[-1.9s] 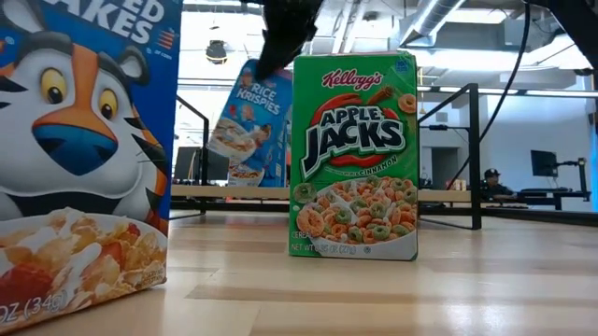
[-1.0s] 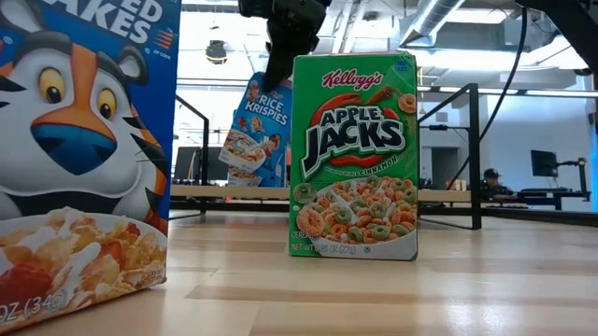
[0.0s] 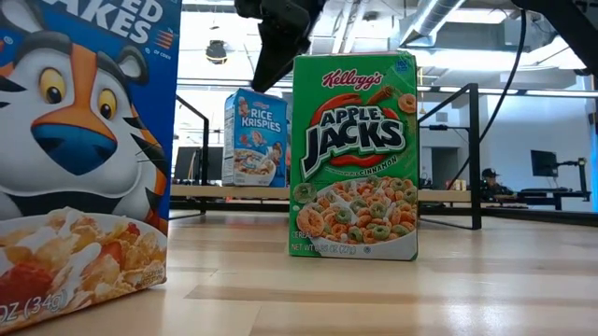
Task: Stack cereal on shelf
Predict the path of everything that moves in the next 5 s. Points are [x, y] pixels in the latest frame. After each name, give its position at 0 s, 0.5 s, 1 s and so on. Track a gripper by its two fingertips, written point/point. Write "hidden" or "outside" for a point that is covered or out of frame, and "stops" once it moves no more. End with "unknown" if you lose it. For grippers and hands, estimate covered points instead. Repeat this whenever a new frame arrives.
green Apple Jacks box: [354, 156] [354, 156] [354, 156] [354, 156] [354, 156] [354, 156] [354, 156] [354, 156] [354, 155] [360, 184] [367, 213]
robot's right gripper: [253, 90]/[256, 94] [238, 42]/[240, 49] [233, 85]/[233, 86] [233, 96]/[233, 97] [234, 99]/[235, 100] [241, 77]/[242, 78] [360, 21]/[350, 45] outside/[352, 54] [358, 65]/[358, 103] [367, 101]/[364, 123] [376, 112]/[358, 124]

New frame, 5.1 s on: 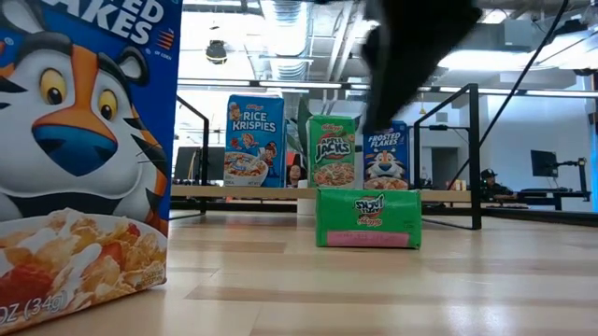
green Apple Jacks box: [368, 218] [368, 218] [368, 218] [363, 218] [357, 217] [360, 217] [379, 217] [448, 189] [453, 201] [430, 218] [436, 205]
robot's left gripper: outside outside outside outside outside [182, 52]/[182, 5] [175, 84]/[179, 56] [175, 84]/[179, 58] [176, 86]/[181, 60] stops
robot's right gripper: [384, 125]/[371, 134] [419, 21]/[416, 58] [436, 138]/[437, 139] [387, 189]/[388, 191] [378, 169]/[378, 169] [378, 183]/[378, 183] [401, 199]/[402, 200] [463, 215]/[463, 216] [500, 235]/[501, 236] [458, 181]/[458, 182] [453, 194]/[454, 196]

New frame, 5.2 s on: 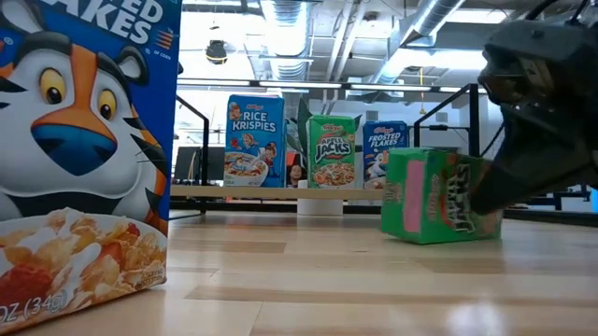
green Apple Jacks box: [442, 196] [447, 196] [447, 196] [447, 196] [447, 197] [448, 197] [448, 197] [443, 186] [410, 124] [338, 69] [328, 113]
robot's right gripper: [465, 207]/[465, 207] [481, 188]/[483, 191] outside/[422, 42] [451, 109]/[395, 132] [458, 130]/[395, 147] [441, 148]/[384, 152] [436, 183]/[384, 180] [423, 183]/[392, 181] [369, 76]/[355, 87] [319, 20]/[321, 34] [314, 79]/[319, 89]

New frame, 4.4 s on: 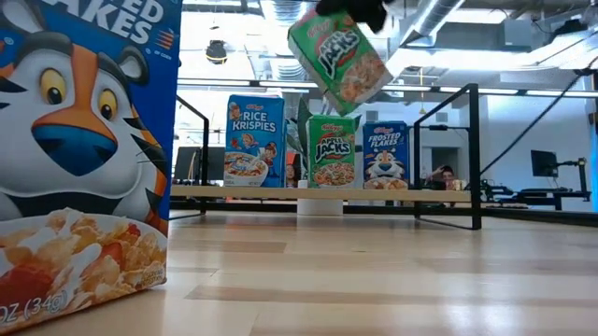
green Apple Jacks box: [340, 60] [330, 104] [322, 140] [337, 141] [355, 141] [355, 142] [359, 142] stops
robot's left gripper: [173, 96]/[179, 56] [177, 98]/[185, 60] [179, 98]/[188, 62] [179, 98]/[188, 62] [179, 98]/[188, 62] [180, 98]/[189, 62] [182, 99]/[192, 65] [181, 100]/[192, 66] [179, 104]/[191, 71] [177, 107]/[189, 75] [176, 110]/[188, 79]
robot's right gripper: [316, 8]/[317, 22] [315, 69]/[320, 80] [306, 93]/[313, 104] [312, 103]/[321, 115] [336, 117]/[346, 129] [368, 72]/[373, 87] [387, 108]/[387, 109] [384, 127]/[384, 128] [373, 127]/[374, 128] [357, 108]/[358, 109] [385, 108]/[385, 108]

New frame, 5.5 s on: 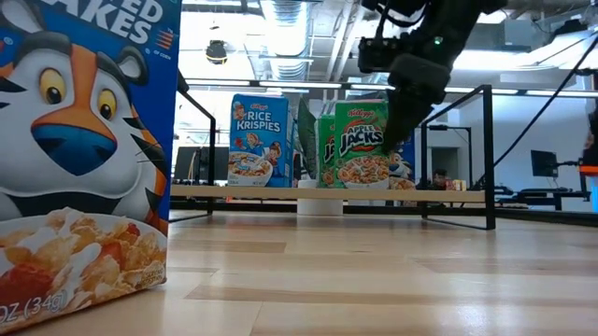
robot's left gripper: [174, 112]/[187, 82] [175, 112]/[188, 82] [175, 112]/[189, 83] [169, 112]/[180, 78] outside outside outside outside outside outside outside
robot's right gripper: [380, 154]/[381, 154] [365, 151]/[365, 151] [352, 145]/[353, 145] [339, 114]/[340, 115] [360, 32]/[359, 41] [402, 23]/[394, 47] [402, 37]/[393, 55] [396, 41]/[389, 56] [387, 33]/[382, 49] [382, 27]/[377, 44] [381, 27]/[377, 44]

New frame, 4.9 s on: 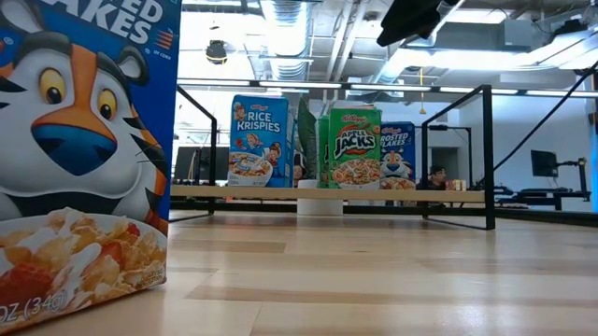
green Apple Jacks box: hidden hidden hidden hidden hidden [205, 68] [249, 71] [270, 70] [282, 66] [299, 54] [304, 50]
robot's left gripper: outside outside outside outside [115, 2]/outside [211, 29]/[204, 21] [255, 34]/[253, 27] [262, 40]/[261, 34] [274, 36]/[274, 31] [289, 24]/[290, 17] [292, 21]/[294, 14]
robot's right gripper: [381, 27]/[377, 44] [381, 28]/[377, 43] [367, 18]/[362, 34] outside/[341, 13] outside outside outside outside/[322, 3] outside/[304, 19] outside/[297, 21] [308, 4]/[300, 22]

